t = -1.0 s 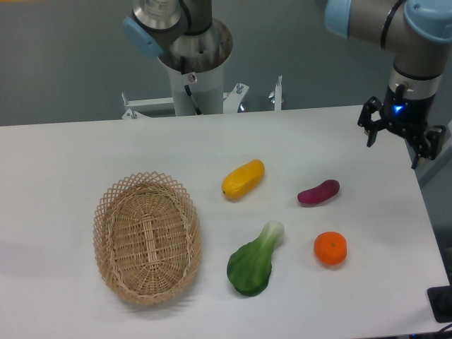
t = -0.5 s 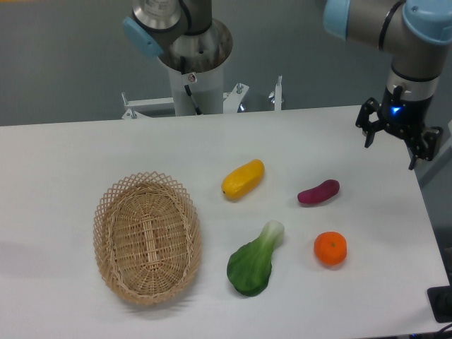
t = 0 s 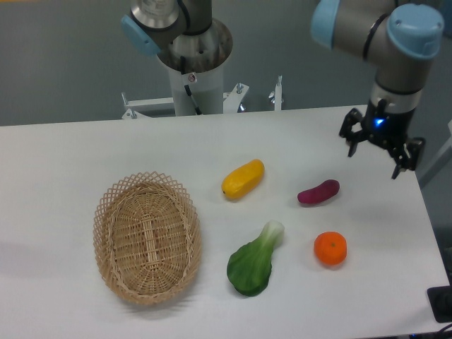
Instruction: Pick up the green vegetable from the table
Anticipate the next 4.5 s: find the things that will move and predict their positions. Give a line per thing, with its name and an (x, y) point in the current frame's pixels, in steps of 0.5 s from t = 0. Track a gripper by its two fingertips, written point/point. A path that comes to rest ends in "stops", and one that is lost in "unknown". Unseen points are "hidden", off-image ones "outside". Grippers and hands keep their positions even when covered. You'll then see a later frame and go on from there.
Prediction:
green bok choy: (254, 262) (254, 262) (254, 262) (254, 262) (254, 262) (254, 263) (265, 265) (304, 250) (327, 217) (331, 206)
gripper: (393, 172)/(354, 152) (350, 201)/(312, 183) (300, 225)/(267, 205) (288, 235)/(257, 214) (286, 236)/(256, 215) (280, 235)/(263, 224) (284, 237)/(273, 230) (327, 222)/(314, 215) (351, 184)/(337, 177) (354, 177)/(340, 170)

